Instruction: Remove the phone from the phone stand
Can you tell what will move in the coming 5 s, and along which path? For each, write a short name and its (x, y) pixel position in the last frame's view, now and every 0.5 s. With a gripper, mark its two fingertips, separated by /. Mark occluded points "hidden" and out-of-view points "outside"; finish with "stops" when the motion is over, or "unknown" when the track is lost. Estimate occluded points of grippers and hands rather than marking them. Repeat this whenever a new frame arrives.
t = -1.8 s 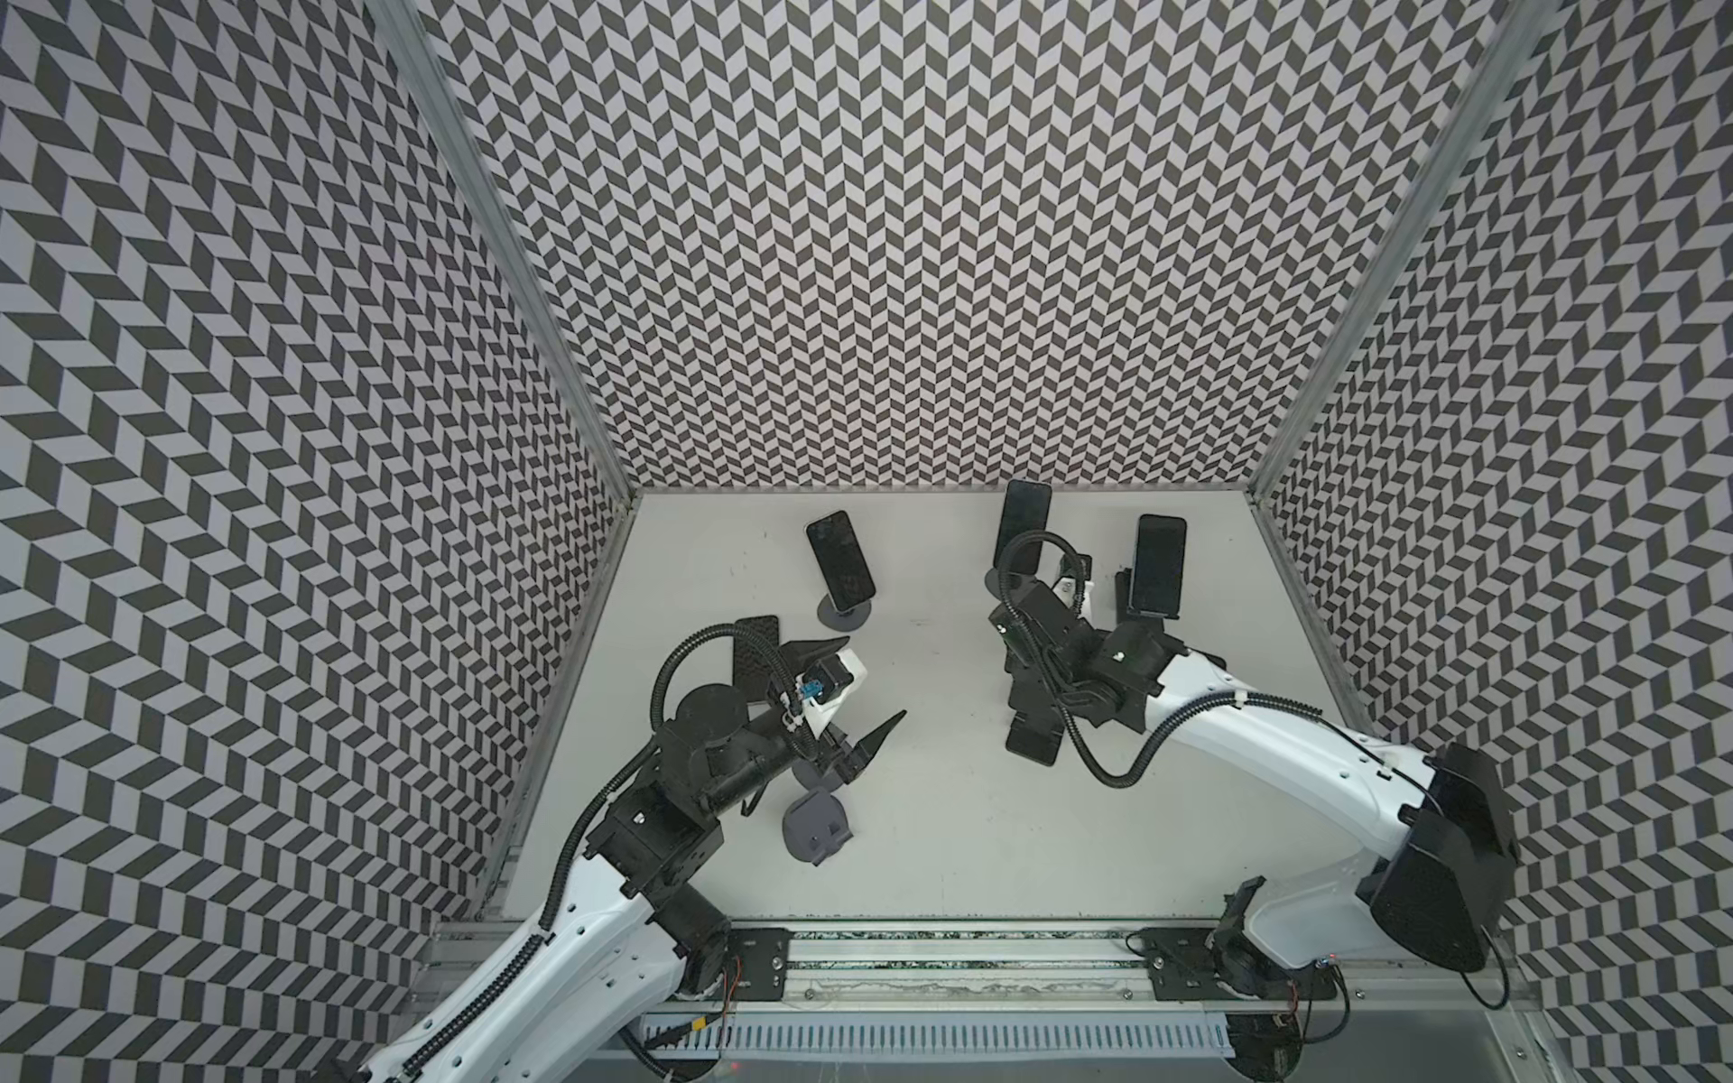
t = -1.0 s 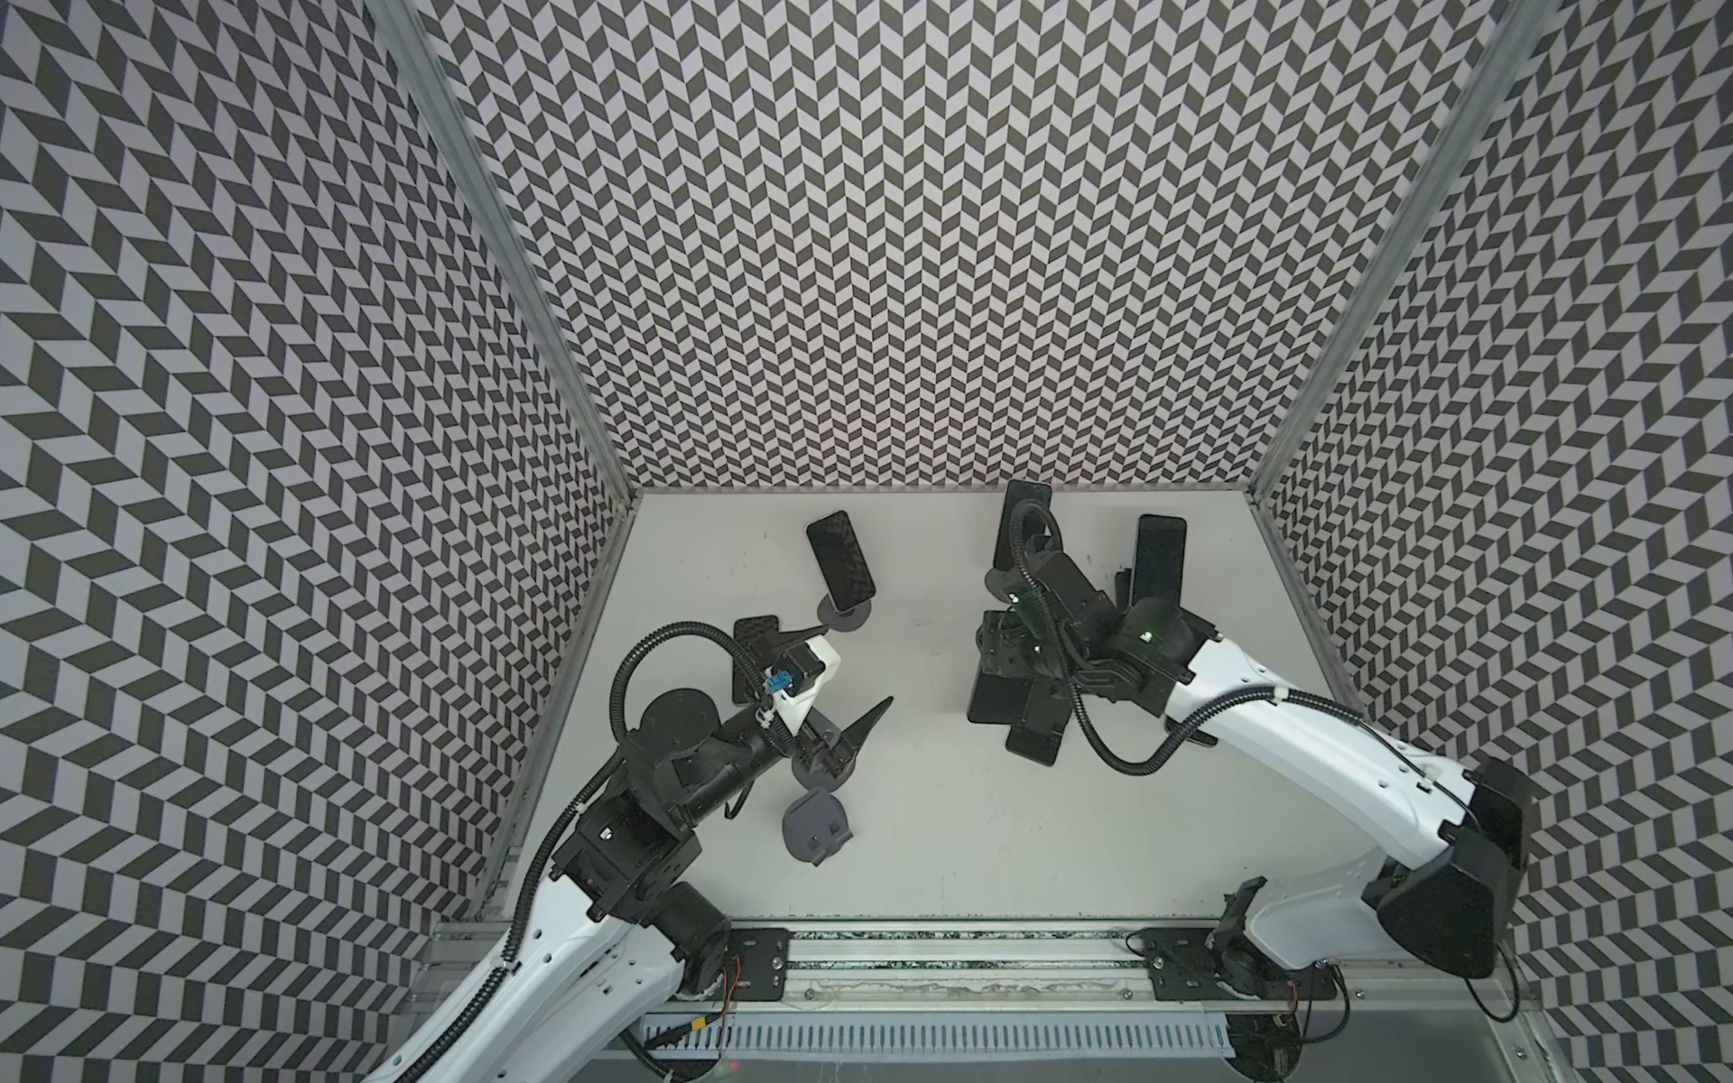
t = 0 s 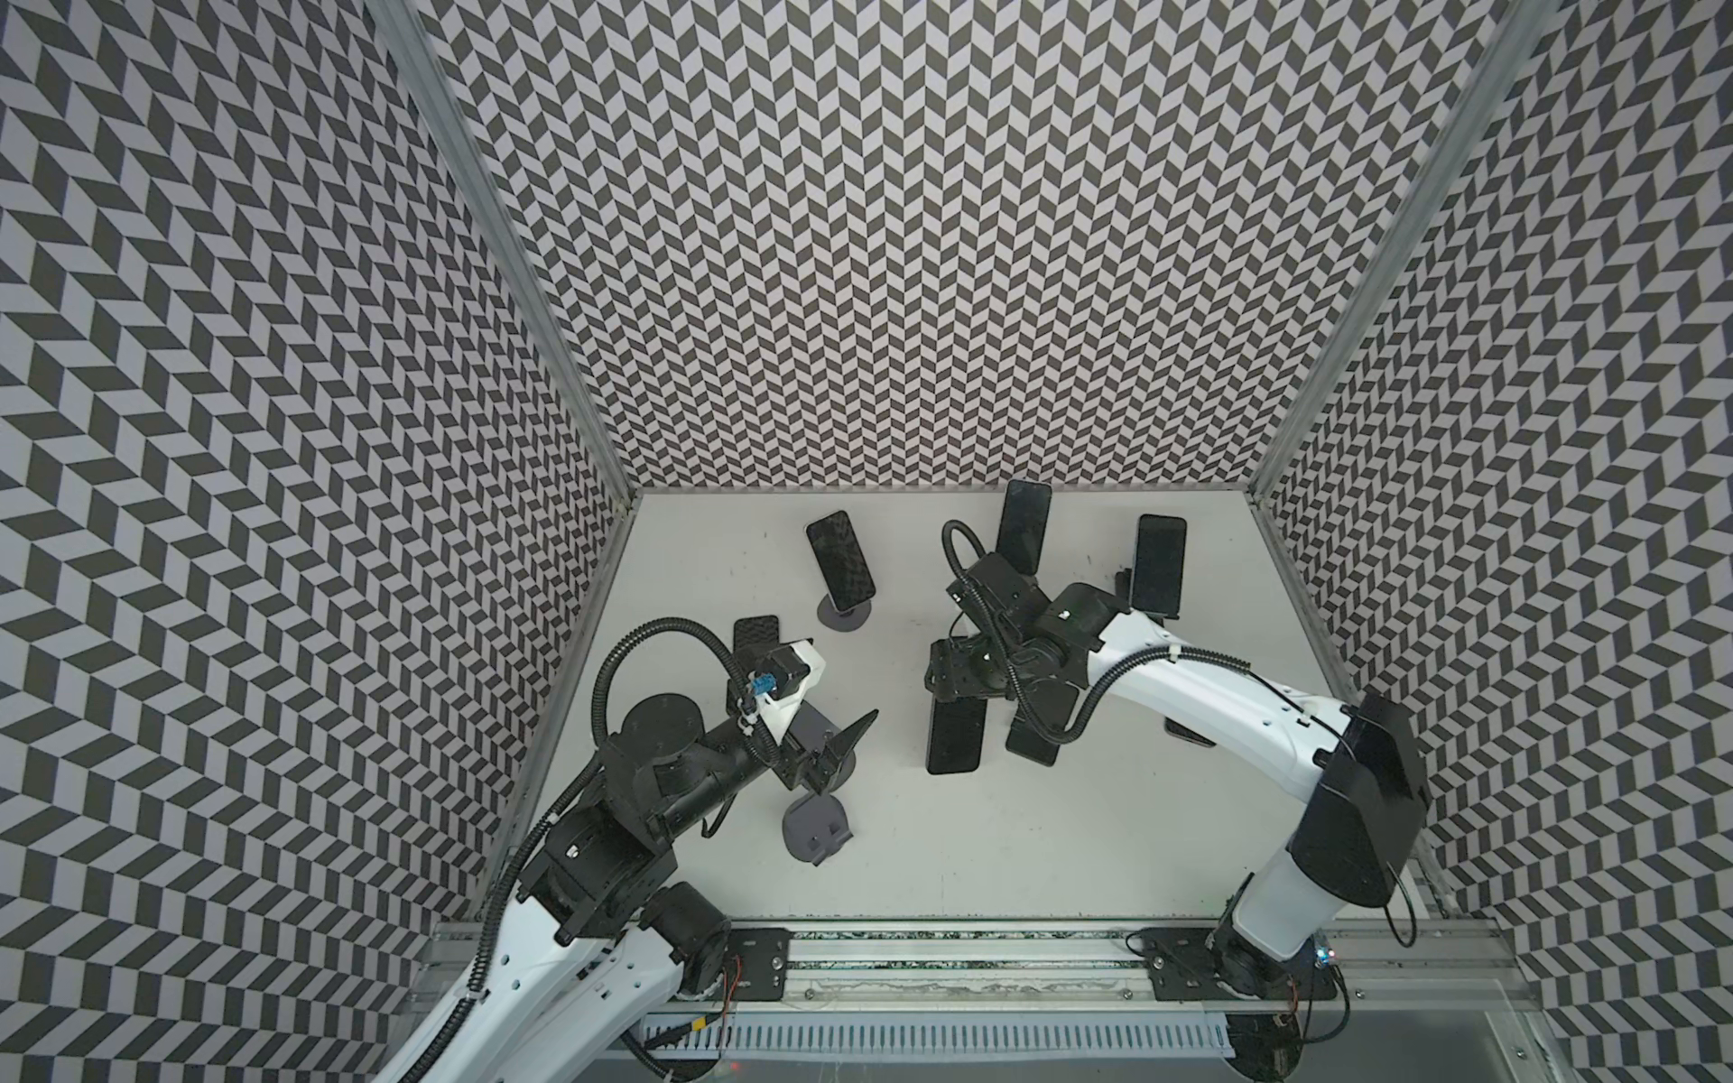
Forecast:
black phone: (956, 726) (944, 739) (942, 748) (941, 753) (938, 753) (937, 758) (939, 762) (949, 767) (964, 771) stops
left gripper: (877, 709)/(812, 642) (871, 697)/(807, 651) (866, 686)/(812, 664) (867, 702)/(825, 693) (871, 717)/(833, 704) stops
right gripper: (929, 690)/(988, 696) (917, 701)/(976, 703) (912, 710)/(972, 710) (909, 715)/(971, 712) (907, 717)/(967, 714) (907, 725)/(967, 722) (909, 728)/(968, 726) (916, 731)/(977, 726) (929, 736)/(991, 728) stops

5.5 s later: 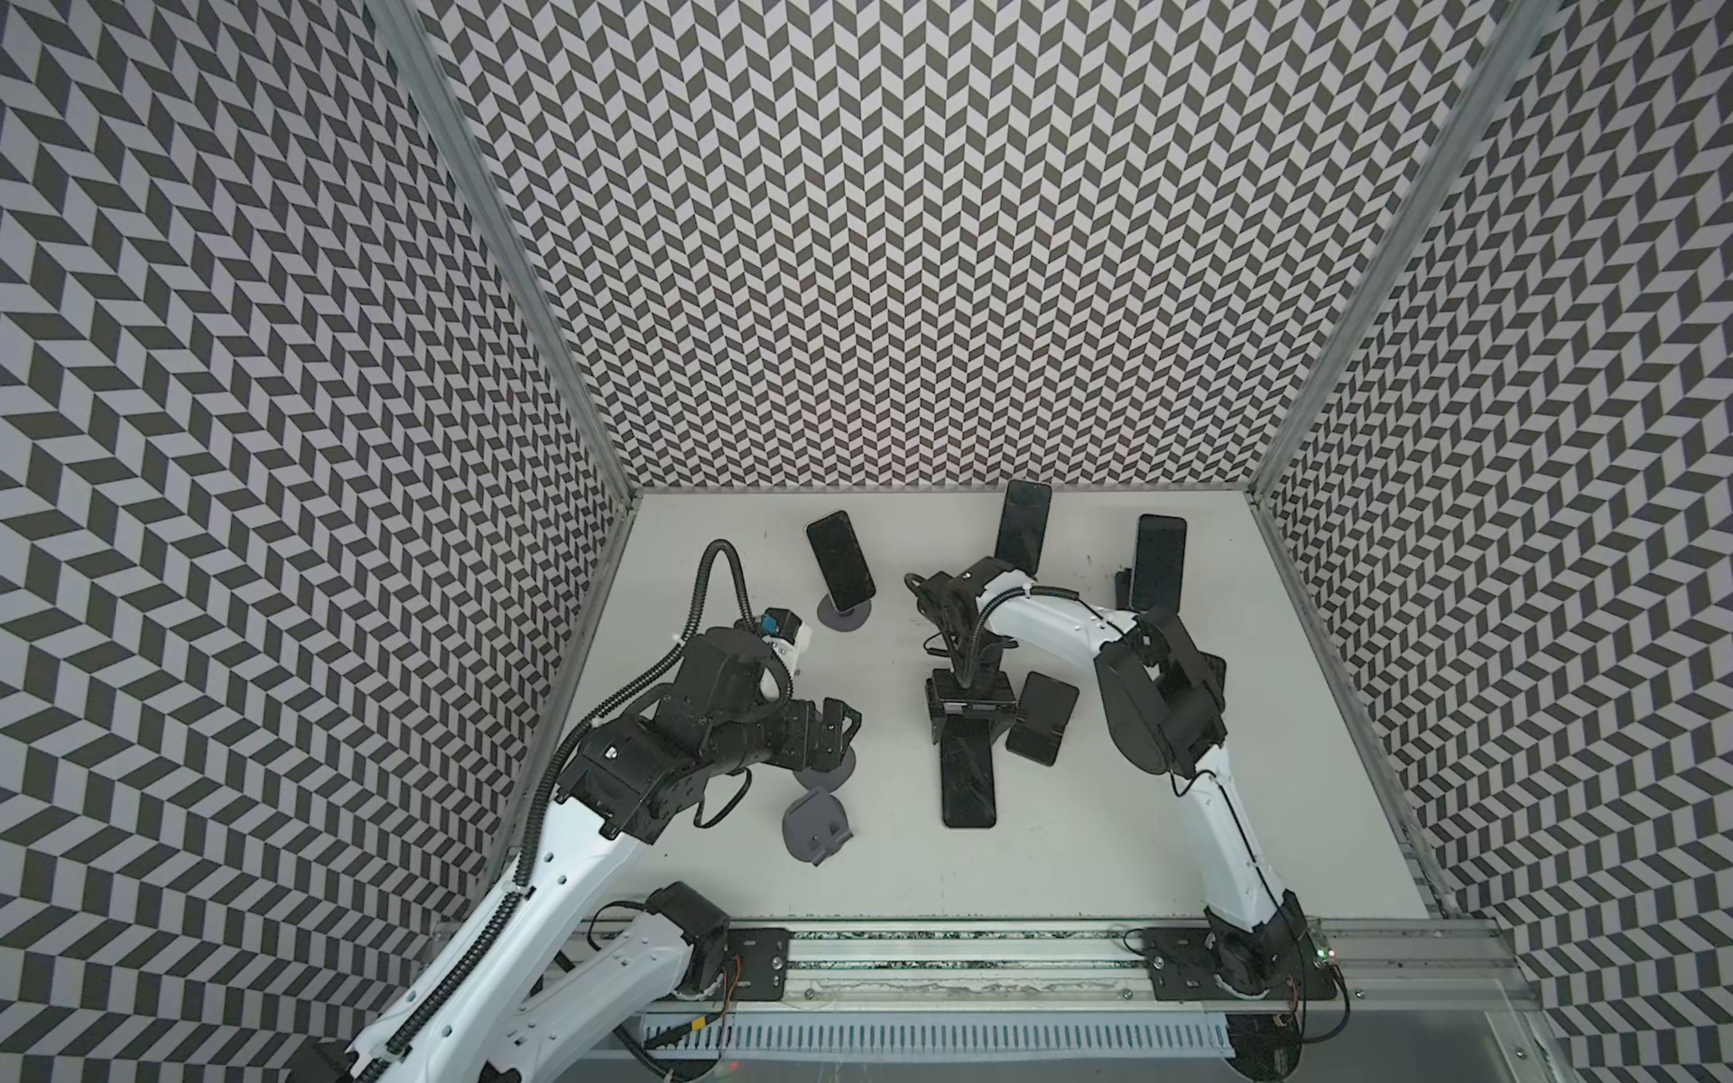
left gripper: (861, 715)/(829, 701) (856, 704)/(823, 693) (853, 699)/(820, 688) (853, 696)/(818, 688) (851, 694)/(816, 686) (849, 689)/(814, 680) (863, 656)/(827, 646) (891, 601)/(853, 588) (891, 533)/(853, 532) (864, 492)/(827, 500) (877, 515)/(832, 521)
right gripper: (937, 739)/(999, 736) (934, 739)/(996, 739) (931, 739)/(996, 739) (927, 735)/(996, 739) (922, 727)/(995, 732) (919, 712)/(991, 719) (934, 651)/(993, 660) (964, 552)/(1002, 563) (1031, 528)/(1052, 539) (1046, 502)/(1062, 515) (985, 534)/(1008, 557)

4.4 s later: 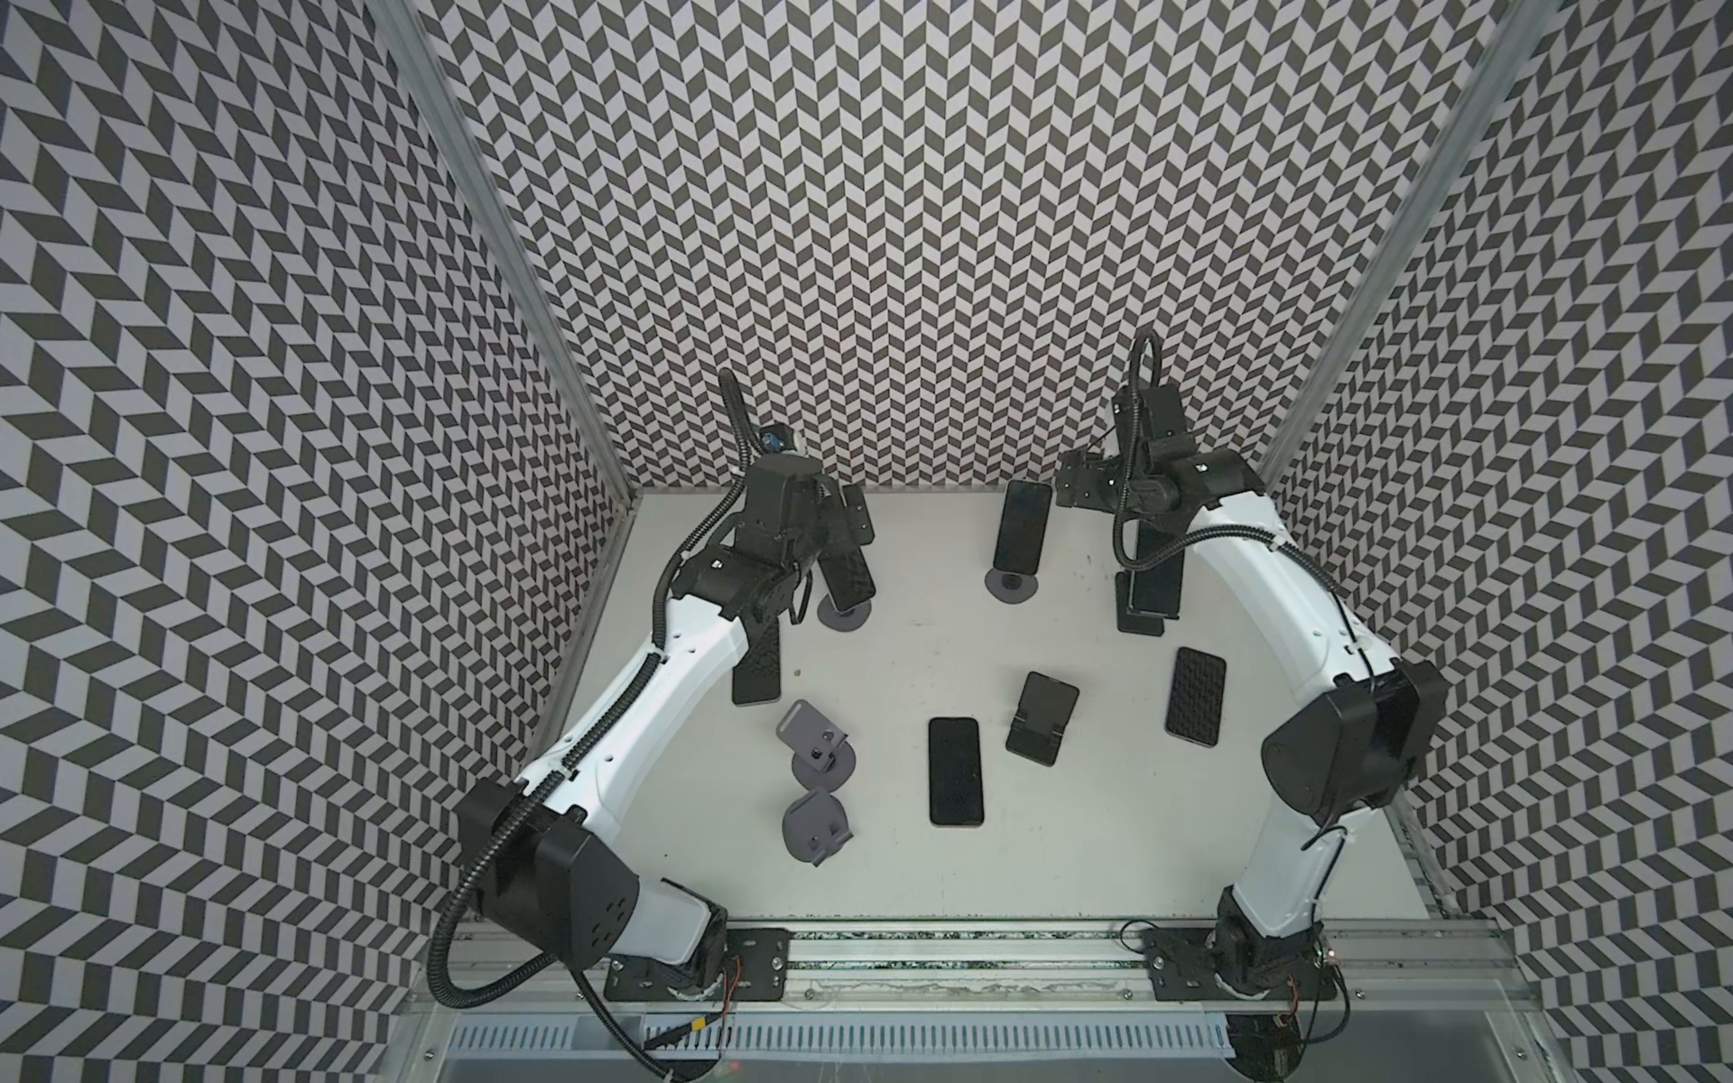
left gripper: (861, 487)/(826, 495) (874, 510)/(831, 517) (885, 519)/(834, 529) (892, 534)/(834, 542) (879, 541)/(825, 554) (874, 541)/(820, 555) (870, 539)/(816, 553) stops
right gripper: (1059, 495)/(1072, 506) (997, 528)/(1019, 549) (960, 555)/(987, 583) (961, 562)/(988, 590) (954, 570)/(981, 597) (948, 577)/(978, 604) stops

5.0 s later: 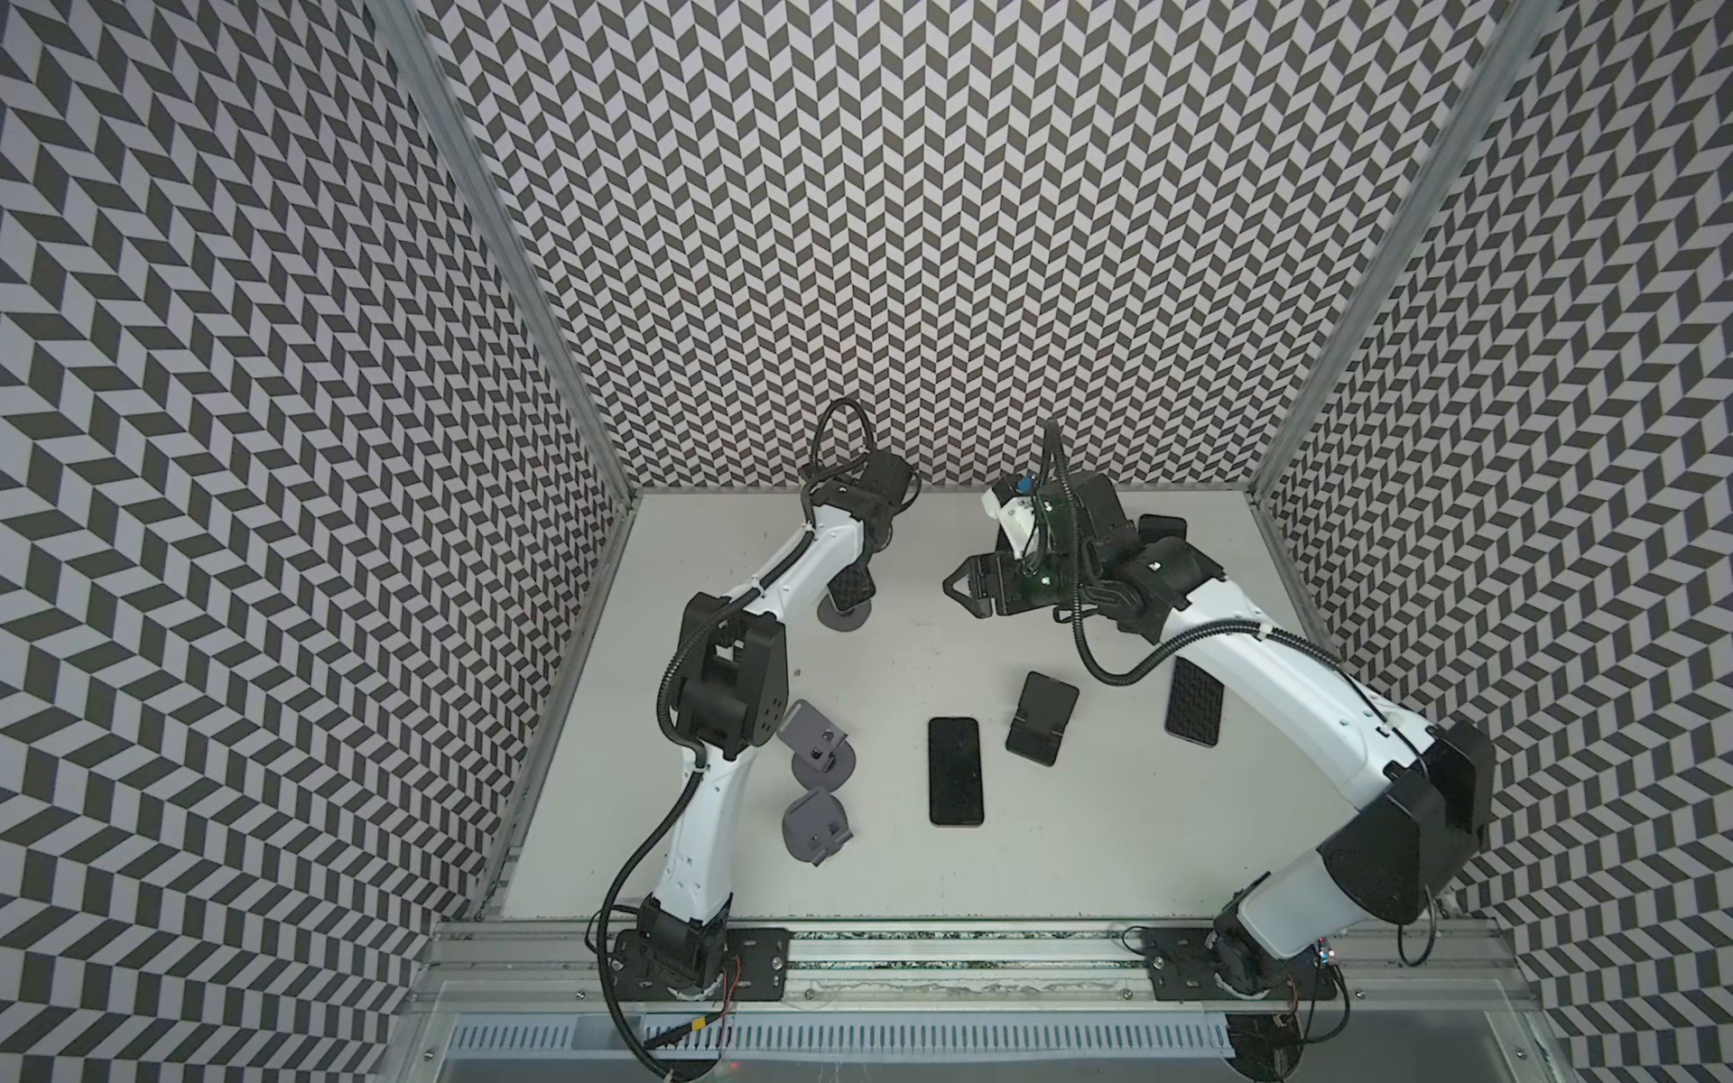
left gripper: (858, 539)/(815, 552) (858, 539)/(815, 552) (858, 538)/(814, 551) (857, 537)/(813, 549) (856, 536)/(812, 547) (854, 531)/(811, 541) (853, 525)/(810, 536) (853, 523)/(810, 534) (853, 515)/(808, 526) stops

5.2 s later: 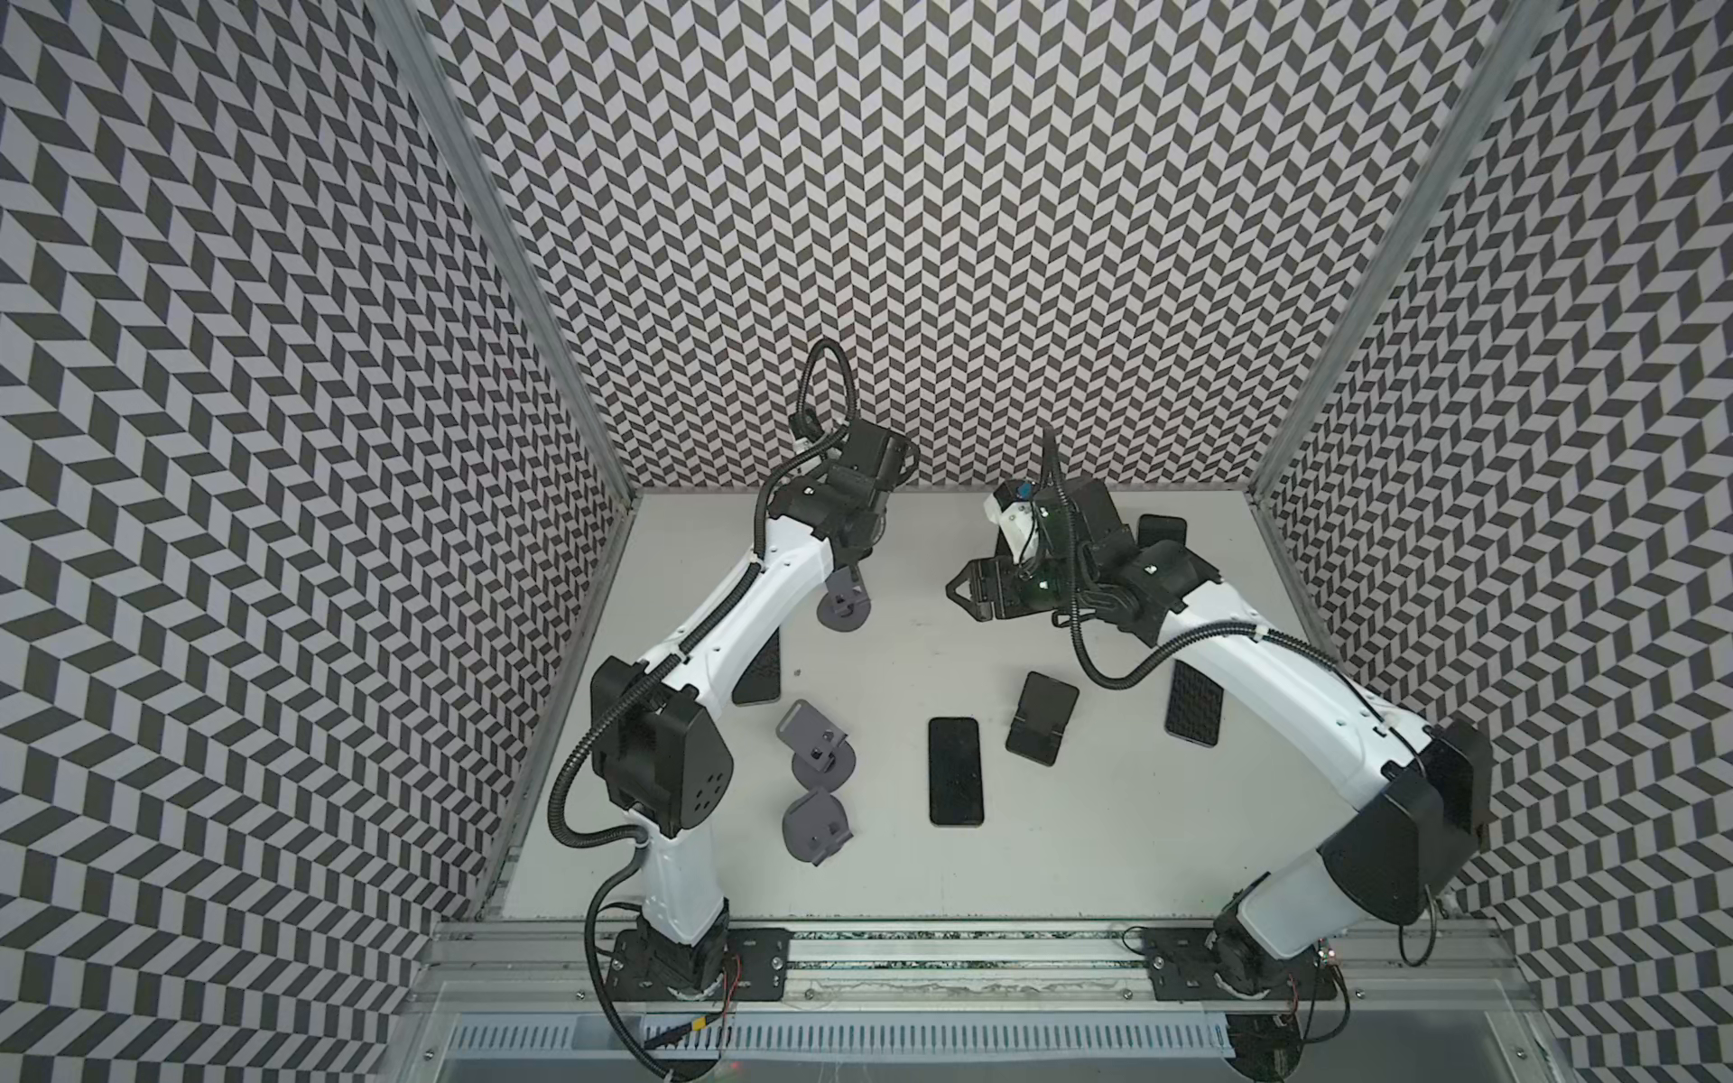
black phone: (837, 525) (854, 532) (872, 548) (888, 567) (905, 587) (911, 611) (913, 631) (915, 641) (915, 649) (918, 657) (917, 663)
left gripper: (858, 506)/(812, 517) (876, 516)/(829, 521) (897, 532)/(848, 535) (914, 554)/(864, 555) (931, 575)/(880, 575) (940, 599)/(887, 599) (941, 618)/(888, 618) (942, 627)/(891, 626) (942, 635)/(891, 633) stops
right gripper: (945, 588)/(978, 615) (953, 578)/(983, 607) (965, 574)/(994, 604) (984, 574)/(1012, 606) (1004, 574)/(1029, 608) (1014, 574)/(1039, 609) (1018, 573)/(1041, 608) (1024, 572)/(1045, 607) (1028, 574)/(1050, 609) (1019, 569)/(1043, 604) (1010, 560)/(1034, 596)

